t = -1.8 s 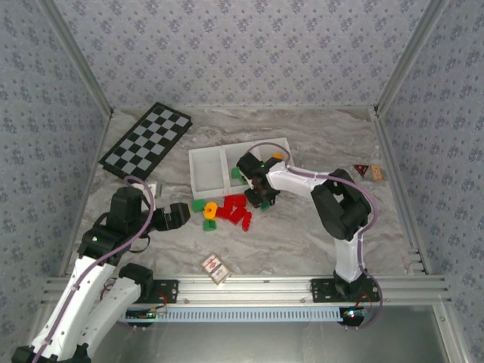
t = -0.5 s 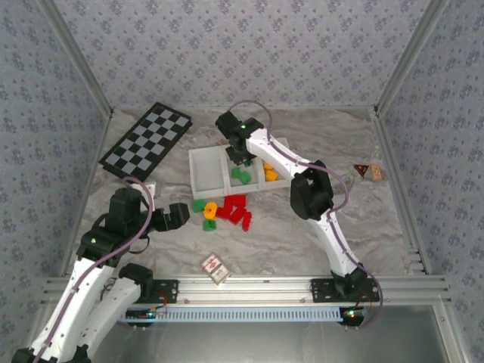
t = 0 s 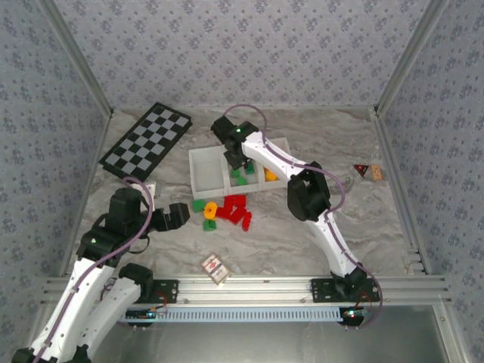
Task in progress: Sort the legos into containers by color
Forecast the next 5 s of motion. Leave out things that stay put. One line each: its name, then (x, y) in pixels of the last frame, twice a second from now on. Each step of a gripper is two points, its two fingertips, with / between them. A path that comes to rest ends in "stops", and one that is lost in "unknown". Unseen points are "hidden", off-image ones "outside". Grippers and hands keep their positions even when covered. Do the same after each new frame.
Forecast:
long red lego brick: (247, 221) (247, 221) (247, 221) (247, 221) (247, 221) (249, 222) (247, 213) hidden (207, 175) (208, 183) (208, 183)
robot's left gripper: (162, 213)/(186, 209) (162, 213)/(186, 209) (162, 213)/(186, 209) (162, 212)/(186, 209) (162, 212)/(186, 208) (162, 211)/(186, 208) (162, 211)/(186, 208) (159, 210)/(184, 207) (157, 210)/(182, 206) (158, 210)/(182, 206) (192, 217)/(216, 223)
robot's right gripper: (240, 163)/(251, 156) (246, 174)/(265, 170) (242, 208)/(267, 207) (237, 221)/(255, 220) (238, 222)/(249, 221) (243, 222)/(250, 222) (232, 195)/(239, 194) (214, 169)/(221, 168) (203, 173)/(212, 172) (202, 169)/(215, 167) (243, 160)/(271, 155)

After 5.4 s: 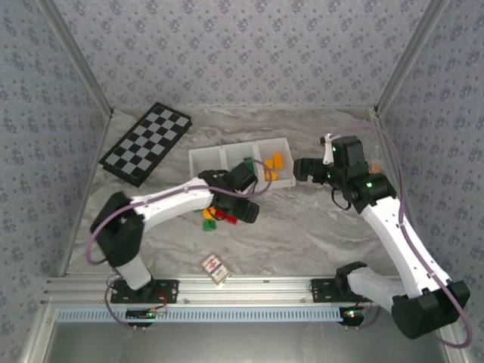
long red lego brick: (234, 215) hidden hidden (241, 217) (242, 217) (244, 218) (246, 219) hidden (202, 168) (207, 167) (215, 166)
robot's left gripper: (229, 208)/(250, 216) (225, 226)/(246, 227) (223, 219)/(246, 220) (238, 213)/(258, 214) (235, 212)/(253, 213) (240, 214)/(255, 216) (242, 215)/(251, 216) (240, 207)/(247, 208) (197, 174)/(204, 173) (205, 163)/(211, 162) (206, 161)/(218, 157)

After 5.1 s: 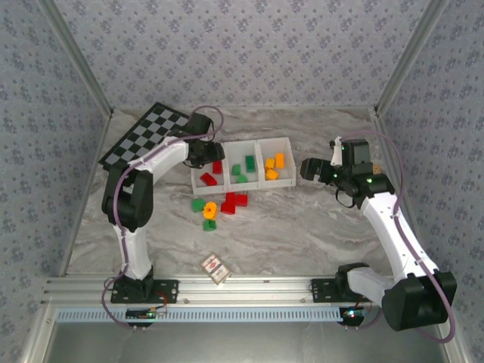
red lego brick: (228, 209) (228, 209) (228, 209) (228, 209) (228, 210) (229, 211) (229, 212) (229, 211) (227, 210) (225, 206) (217, 188)
robot's left gripper: (204, 161)/(219, 157) (202, 166)/(217, 164) (216, 195)/(233, 200) (219, 202)/(233, 206) (223, 206)/(236, 209) (221, 206)/(236, 209) (223, 208)/(236, 211) (222, 208)/(237, 212) (220, 207)/(233, 211) (220, 207)/(232, 210) (208, 186)/(220, 188)

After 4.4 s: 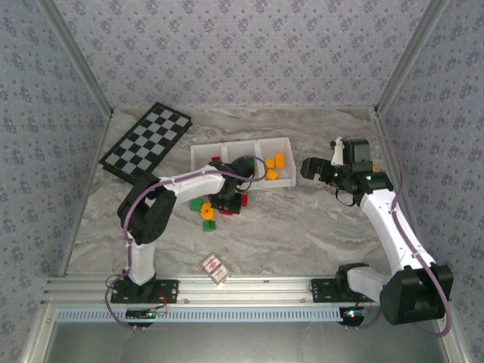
red lego brick: (226, 209) (219, 192) hidden hidden hidden hidden (205, 161) stops
robot's left gripper: (221, 208)/(232, 210) (213, 194)/(224, 197) (199, 161)/(211, 162) (195, 159)/(213, 160) (197, 172)/(218, 173) (227, 189)/(245, 191) (234, 193)/(249, 195) (236, 195)/(250, 197) (242, 197)/(257, 200) (236, 197)/(253, 201) (239, 199)/(255, 203)

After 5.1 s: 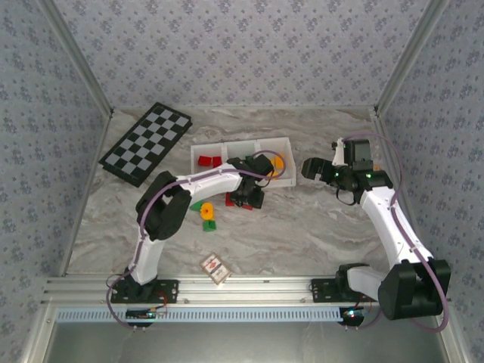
red lego brick: (247, 203) (247, 203) (237, 193) hidden hidden (202, 170) hidden hidden (200, 169) stops
robot's left gripper: (239, 201)/(254, 204) (242, 202)/(252, 204) (234, 189)/(245, 191) (200, 164)/(211, 165) (197, 166)/(208, 167) (196, 160)/(213, 161) (211, 180)/(233, 183) (219, 194)/(240, 194) (221, 199)/(237, 199) (224, 198)/(234, 197) (226, 200)/(234, 200)

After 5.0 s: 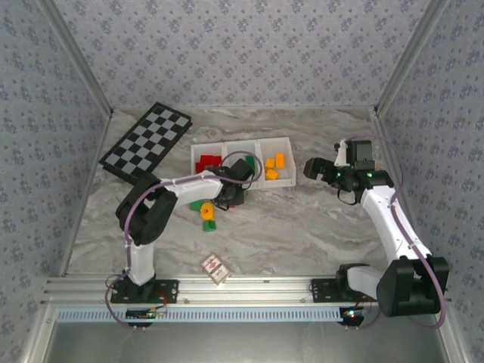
red lego brick: (231, 202) (228, 216) hidden hidden (213, 157) (215, 156) hidden (215, 156) stops
robot's left gripper: (226, 200)/(234, 199) (223, 212)/(231, 213) (215, 189)/(223, 190) (199, 158)/(207, 158) (208, 152)/(216, 151) (204, 155)/(218, 153) (195, 168)/(214, 167) (187, 220)/(214, 217) (194, 233)/(217, 228) (200, 231)/(221, 226) (201, 228)/(217, 225)

